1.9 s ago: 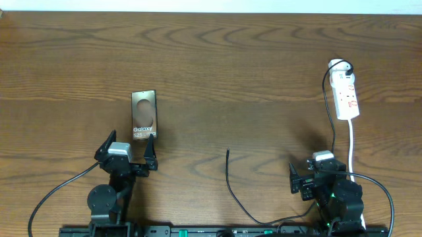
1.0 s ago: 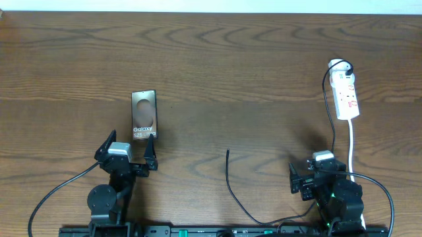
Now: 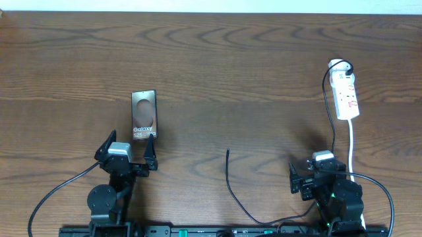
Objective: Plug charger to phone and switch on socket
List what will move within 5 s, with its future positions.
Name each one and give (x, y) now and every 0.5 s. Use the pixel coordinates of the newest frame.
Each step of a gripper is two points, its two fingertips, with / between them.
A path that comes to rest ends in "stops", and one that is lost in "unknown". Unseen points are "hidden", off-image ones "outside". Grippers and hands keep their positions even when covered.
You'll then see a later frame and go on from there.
robot's left gripper: (119, 134)/(152, 137) (119, 134)/(152, 137) (119, 134)/(152, 137) (119, 134)/(152, 137) (119, 134)/(152, 137) (119, 133)/(152, 137) (120, 136)/(153, 138) (119, 121)/(152, 122) (116, 113)/(150, 112) (119, 110)/(151, 107) (119, 110)/(152, 108)

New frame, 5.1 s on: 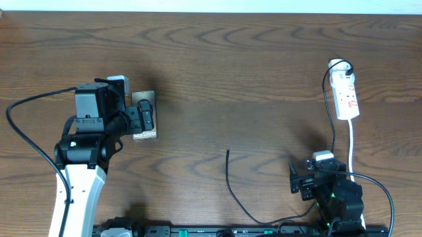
robot's left gripper: (119, 110)/(152, 108) (122, 112)/(153, 109) (128, 103)/(158, 98) (125, 111)/(156, 105) (129, 117)/(158, 111) (127, 117)/(156, 111) (127, 116)/(157, 112) (129, 119)/(158, 115) stops

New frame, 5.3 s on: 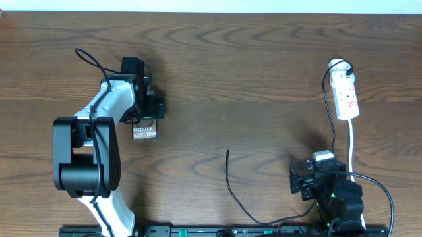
Galaxy smartphone: (144, 115) (144, 115) (144, 115) (144, 115) (143, 115) (143, 115) (143, 115) (144, 102) (144, 83) (138, 73) (136, 78)
robot's left gripper: (130, 118)/(158, 115) (131, 119)/(159, 117) (132, 119)/(158, 117) (134, 119)/(157, 117) (135, 119)/(156, 117) (135, 119)/(156, 117) (135, 119)/(156, 117) (132, 105)/(154, 104) (139, 91)/(158, 79) (141, 84)/(139, 60) (144, 81)/(135, 53)

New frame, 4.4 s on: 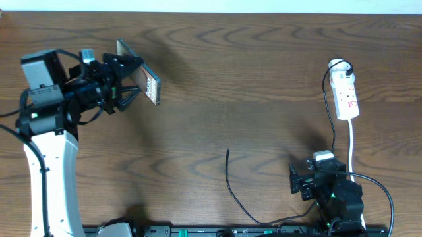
Galaxy smartphone: (138, 72) (137, 77) (135, 81) (131, 89) (125, 100) (124, 108) (139, 106) (149, 105) (155, 103) (161, 103) (161, 103)
robot's left gripper: (141, 83)/(142, 61) (144, 82)/(135, 54) (145, 81)/(135, 53) (128, 112)/(128, 87) (118, 118)/(122, 93) (117, 116)/(121, 91) (130, 115)/(135, 90) (149, 114)/(152, 89) (157, 115)/(156, 90) (163, 115)/(163, 90) (164, 115)/(164, 90)
robot's right gripper: (291, 164)/(324, 157) (291, 164)/(324, 157) (291, 164)/(324, 157) (291, 164)/(324, 157) (290, 158)/(323, 151) (275, 125)/(305, 115) (231, 67)/(237, 65) (179, 100)/(186, 98) (165, 107)/(176, 102) (160, 110)/(169, 106) (161, 109)/(167, 107)

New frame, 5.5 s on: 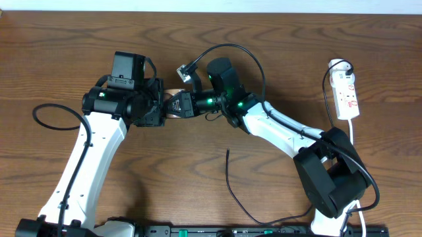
Galaxy smartphone: (162, 103) (163, 104) (164, 104) (179, 93) (204, 74) (205, 63) (188, 57) (173, 54) (168, 55) stops
robot's left gripper: (163, 115)/(163, 90) (163, 115)/(163, 90) (163, 115)/(163, 90) (165, 118)/(165, 87) (165, 108)/(165, 77) (158, 80)/(166, 53) (158, 68)/(163, 40) (157, 67)/(159, 37) (158, 56)/(159, 34) (158, 54)/(159, 36) (158, 49)/(160, 31)
robot's right gripper: (161, 109)/(165, 108) (162, 108)/(164, 108) (163, 108)/(163, 108) (163, 108)/(164, 108) (201, 79)/(201, 79) (211, 62)/(211, 62) (185, 58)/(185, 58) (175, 58)/(175, 59) stops

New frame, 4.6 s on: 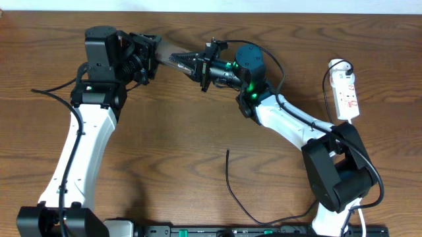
Galaxy smartphone: (168, 55) (168, 55) (168, 55) (168, 55) (168, 54) (167, 53) (166, 53) (166, 53) (163, 54) (133, 50) (106, 51)
robot's left gripper: (158, 54)/(159, 36) (159, 49)/(161, 32) (161, 54)/(163, 37) (162, 50)/(163, 41) (162, 48)/(162, 43) (161, 47)/(162, 44) (161, 45)/(161, 44) (160, 45)/(161, 44) (160, 47)/(160, 45) (120, 31)/(120, 30) (103, 40)/(103, 39)
robot's right gripper: (172, 59)/(172, 59) (172, 58)/(172, 59) (172, 58)/(172, 59) (172, 58)/(172, 59) (172, 58)/(172, 58) (172, 57)/(172, 58) (171, 57)/(171, 57) (170, 55)/(170, 61) (170, 43)/(168, 73) (170, 43)/(169, 73) (173, 50)/(179, 67)

